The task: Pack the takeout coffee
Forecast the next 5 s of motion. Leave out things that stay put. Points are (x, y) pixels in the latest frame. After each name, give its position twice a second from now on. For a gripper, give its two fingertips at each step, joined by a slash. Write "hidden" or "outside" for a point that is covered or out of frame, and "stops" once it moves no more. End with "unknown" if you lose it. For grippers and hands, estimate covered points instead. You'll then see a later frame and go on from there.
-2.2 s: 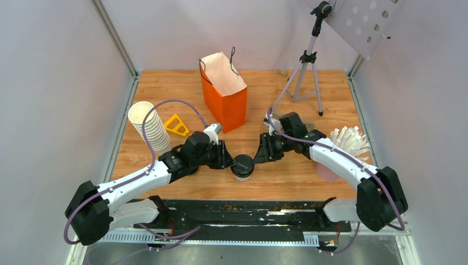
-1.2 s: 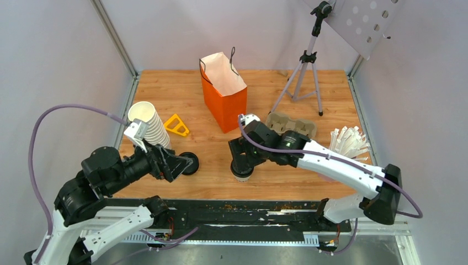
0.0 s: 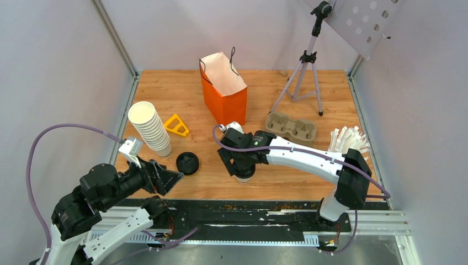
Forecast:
white coffee cup with black lid: (244, 169) (249, 170) (271, 163) (296, 154) stops
robot's left gripper: (168, 167)/(183, 173) (164, 165)/(180, 172) (163, 166)/(179, 172) (166, 165)/(182, 171) (166, 163)/(183, 169) (160, 159)/(181, 163) (158, 137)/(180, 141) (139, 110)/(157, 108) (123, 114)/(132, 111) (129, 114)/(131, 114) (127, 107)/(127, 107)
robot's right gripper: (232, 169)/(252, 158) (239, 171)/(257, 160) (261, 160)/(280, 153) (287, 150)/(306, 148) (287, 149)/(309, 147) (281, 142)/(304, 139) (270, 143)/(292, 139) (269, 148)/(289, 143) stops

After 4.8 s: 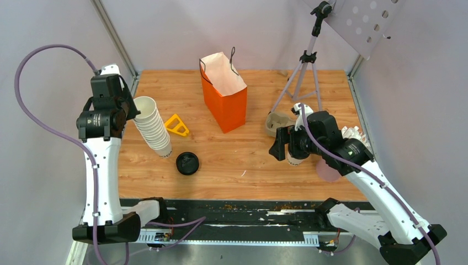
white paper cup: (147, 112) (150, 103) (155, 96) (201, 136) (236, 162) (250, 170) stops
robot's left gripper: (129, 110)/(129, 110) (124, 97)/(124, 97) (139, 94)/(139, 94) (190, 127)/(190, 127) (238, 159)/(238, 159) (241, 159)/(241, 159) (230, 149)/(240, 154) (195, 155)/(205, 157) (194, 158)/(202, 160) (200, 160)/(200, 160) (199, 160)/(200, 160)
robot's right gripper: (270, 151)/(290, 145) (269, 151)/(289, 145) (269, 149)/(289, 143) (277, 152)/(296, 144) (282, 155)/(302, 148) (286, 161)/(306, 153) (289, 166)/(309, 159) stops

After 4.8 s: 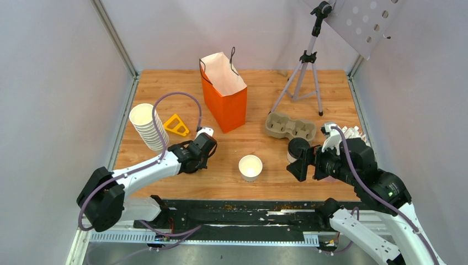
black plastic lid: (188, 162) (189, 162) (189, 162) (189, 162) (192, 165) (192, 163) (193, 162) (194, 163) (196, 163) (207, 161) (215, 162)
robot's left gripper: (200, 161)/(200, 161) (192, 158)/(198, 159) (176, 157)/(183, 156) (175, 164)/(179, 163) (179, 164)/(179, 164) (181, 156)/(181, 156) (182, 157)/(182, 157) (183, 158)/(183, 158) (185, 158)/(185, 158) (194, 155)/(194, 155) (204, 156)/(204, 156)
robot's right gripper: (287, 167)/(307, 161) (287, 166)/(307, 161) (285, 168)/(304, 162) (283, 168)/(303, 162) (284, 168)/(303, 162) (284, 169)/(303, 163) (278, 168)/(296, 162) (255, 162)/(272, 155) (216, 161)/(234, 152) (218, 158)/(235, 148) (223, 159)/(235, 154)

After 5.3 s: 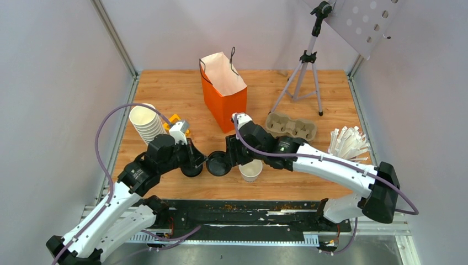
black plastic lid: (219, 163) (225, 170) (229, 178) (231, 184) (231, 184) (227, 183) (226, 164) (240, 155) stops
robot's left gripper: (207, 157)/(207, 157) (210, 158)/(210, 158) (209, 159)/(212, 159) (215, 175)/(220, 176) (216, 179)/(222, 181) (218, 179)/(218, 179) (215, 162)/(215, 162) (233, 154)/(233, 154) stops
robot's right gripper: (225, 159)/(234, 156) (231, 164)/(235, 162) (235, 162)/(235, 162) (247, 156)/(255, 153) (255, 157)/(268, 151) (255, 162)/(269, 155) (248, 171)/(259, 152) (250, 175)/(258, 143) (238, 172)/(245, 141) (237, 171)/(244, 142) (235, 169)/(241, 143)

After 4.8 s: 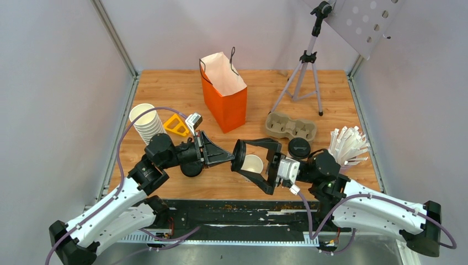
black plastic lid: (238, 155) (243, 152) (260, 144) (251, 156) (253, 164) stops
robot's left gripper: (235, 156)/(235, 156) (228, 156)/(232, 152) (202, 153)/(216, 155) (188, 163)/(201, 172) (185, 164)/(198, 173) (185, 164)/(198, 174) (185, 165)/(198, 174) (185, 165)/(198, 174) (184, 164)/(199, 172) (206, 157)/(218, 162) (226, 158)/(235, 161)
robot's right gripper: (235, 169)/(241, 143) (239, 165)/(247, 140) (253, 152)/(268, 140) (251, 167)/(268, 157) (246, 168)/(262, 158) (245, 171)/(262, 160) (244, 170)/(261, 159) (243, 167)/(258, 157) (241, 165)/(258, 153) (257, 157)/(268, 152) (256, 157)/(263, 154)

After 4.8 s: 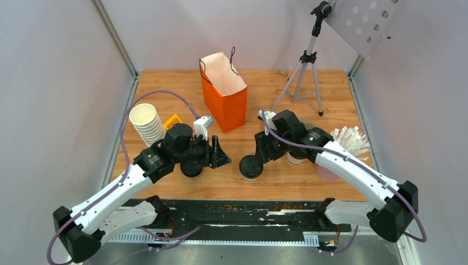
robot's left gripper: (222, 157)/(231, 160) (233, 160)/(239, 162) (237, 161)/(242, 162) (240, 160)/(242, 160) (241, 161)/(244, 162) (243, 161)/(245, 161) (240, 160)/(245, 161) (239, 159)/(245, 161) (241, 161)/(245, 161) (238, 160)/(244, 160) (236, 160)/(243, 161)

